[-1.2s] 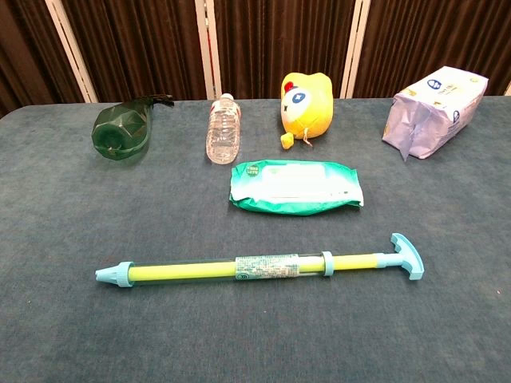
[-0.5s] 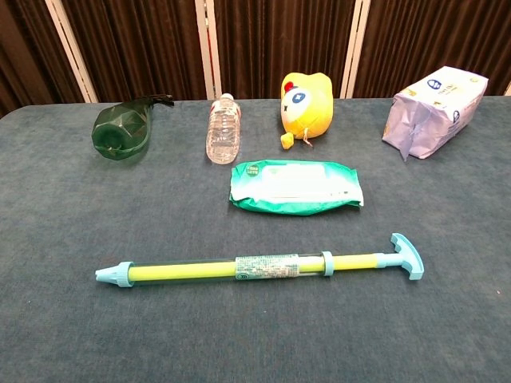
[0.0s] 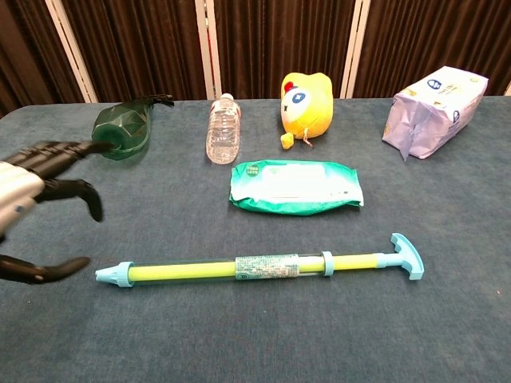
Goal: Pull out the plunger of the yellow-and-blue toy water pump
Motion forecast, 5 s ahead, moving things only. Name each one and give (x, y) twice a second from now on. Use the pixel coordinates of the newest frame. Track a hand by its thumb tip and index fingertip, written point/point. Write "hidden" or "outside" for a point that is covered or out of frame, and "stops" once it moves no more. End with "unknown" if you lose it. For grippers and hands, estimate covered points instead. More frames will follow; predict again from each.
yellow-and-blue toy water pump: (260, 266) (260, 266) (260, 266) (259, 263) (253, 257) (244, 248) (242, 248) (248, 250) (255, 255) (263, 261) (264, 263)
left robot hand: (89, 260)/(100, 220) (157, 288)/(172, 243) (174, 294)/(185, 248) (161, 277)/(165, 246) (162, 277)/(158, 251) (156, 275)/(151, 249) (155, 275)/(150, 249) (159, 276)/(155, 249) (165, 281)/(161, 255) (172, 286)/(168, 259) (172, 285)/(168, 258)
right robot hand: outside outside outside outside outside outside outside (435, 284)/(428, 245) (393, 272)/(383, 233) (373, 267)/(362, 232) (376, 264)/(372, 238)

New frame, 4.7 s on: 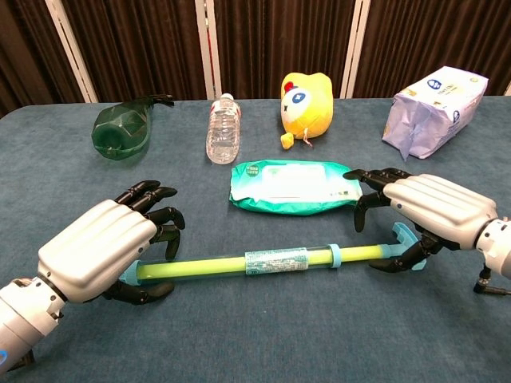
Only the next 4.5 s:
yellow-and-blue toy water pump: (265, 263) (264, 263) (264, 260) (267, 251) (269, 231) (269, 215) (274, 211) (281, 209) (298, 220) (298, 233)
left robot hand: (173, 286)/(169, 259) (171, 284)/(168, 258) (168, 283)/(164, 257) (163, 276)/(159, 251) (156, 257)/(151, 231) (128, 248)/(122, 220) (116, 252)/(111, 222) (116, 258)/(110, 229) (124, 270)/(149, 174) (110, 259)/(138, 144)
right robot hand: (370, 264)/(359, 231) (380, 264)/(380, 242) (392, 260)/(398, 244) (405, 245)/(411, 231) (422, 224)/(430, 211) (451, 201)/(460, 188) (472, 191)/(485, 176) (485, 180)/(500, 164) (490, 187)/(491, 174) outside

